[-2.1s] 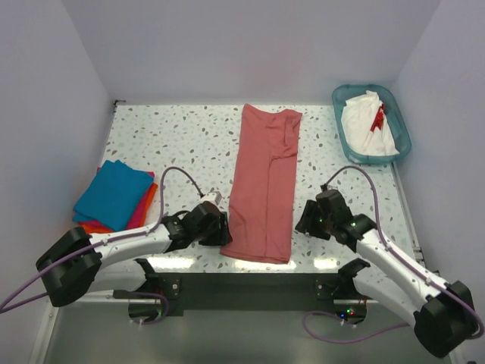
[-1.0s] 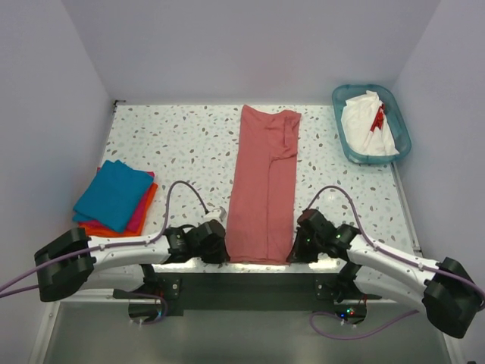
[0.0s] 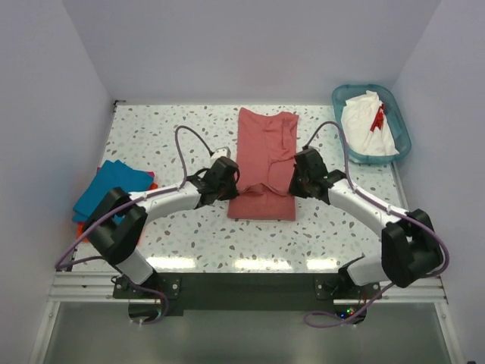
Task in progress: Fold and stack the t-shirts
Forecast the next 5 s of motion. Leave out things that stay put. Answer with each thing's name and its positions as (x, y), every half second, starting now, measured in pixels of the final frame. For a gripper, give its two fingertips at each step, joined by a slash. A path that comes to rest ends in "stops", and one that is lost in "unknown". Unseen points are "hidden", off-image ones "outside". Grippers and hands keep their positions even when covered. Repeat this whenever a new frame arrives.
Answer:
salmon-pink t-shirt: (265, 166) (266, 161) (267, 158) (267, 158) (267, 158) (266, 160) (263, 168) (257, 187) (257, 173) (258, 162) (258, 156)
robot's left gripper: (236, 192)/(236, 192) (241, 165)/(241, 165) (228, 157)/(240, 154) (235, 196)/(240, 196) (230, 201)/(242, 199) (236, 201)/(240, 200) (235, 214)/(235, 214) (230, 227)/(230, 227) (228, 180)/(228, 180) (228, 145)/(228, 145) (207, 141)/(223, 132)
robot's right gripper: (290, 191)/(290, 191) (293, 172)/(293, 172) (290, 158)/(304, 164) (287, 194)/(294, 196) (287, 201)/(300, 204) (289, 203)/(293, 204) (291, 209)/(291, 209) (292, 222)/(292, 222) (288, 177)/(288, 177) (284, 142)/(284, 142) (280, 130)/(298, 136)

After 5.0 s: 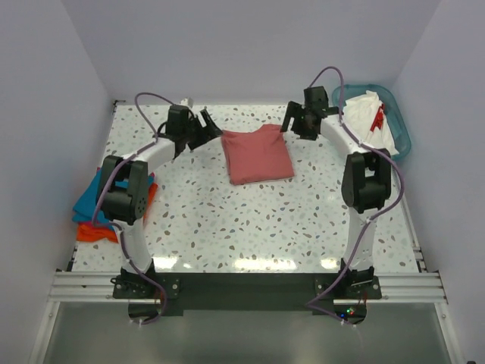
salmon-pink t-shirt: (258, 155) (258, 155) (259, 154) (260, 154) (227, 152) (175, 149) (147, 147) (134, 141) (126, 142) (114, 163) (109, 197)
robot's left gripper: (207, 141)/(223, 133) (220, 164)/(233, 160) (222, 157)/(235, 153) (232, 155)/(233, 154) (205, 143)/(206, 142) (153, 136)/(153, 136) (126, 127)/(126, 127) (115, 116)/(116, 116) (104, 112)/(104, 112) (89, 153)/(93, 146) (81, 179)/(96, 151)
robot's right gripper: (281, 131)/(299, 137) (277, 153)/(287, 154) (279, 152)/(287, 152) (276, 146)/(288, 146) (281, 122)/(297, 125) (272, 136)/(287, 138) (268, 140)/(283, 141) (267, 141)/(281, 142) (267, 140)/(281, 141) (265, 139)/(279, 140) (263, 149)/(278, 149)

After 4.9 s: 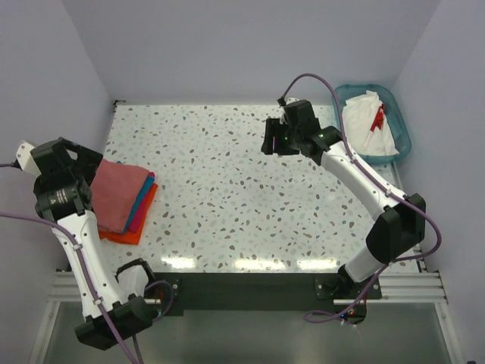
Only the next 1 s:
robot's left gripper: (80, 185)/(94, 157) (143, 155)/(164, 139) (202, 163)/(227, 159)
robot's right gripper: (262, 149)/(277, 149) (265, 150)/(280, 150) (276, 162)/(292, 162)

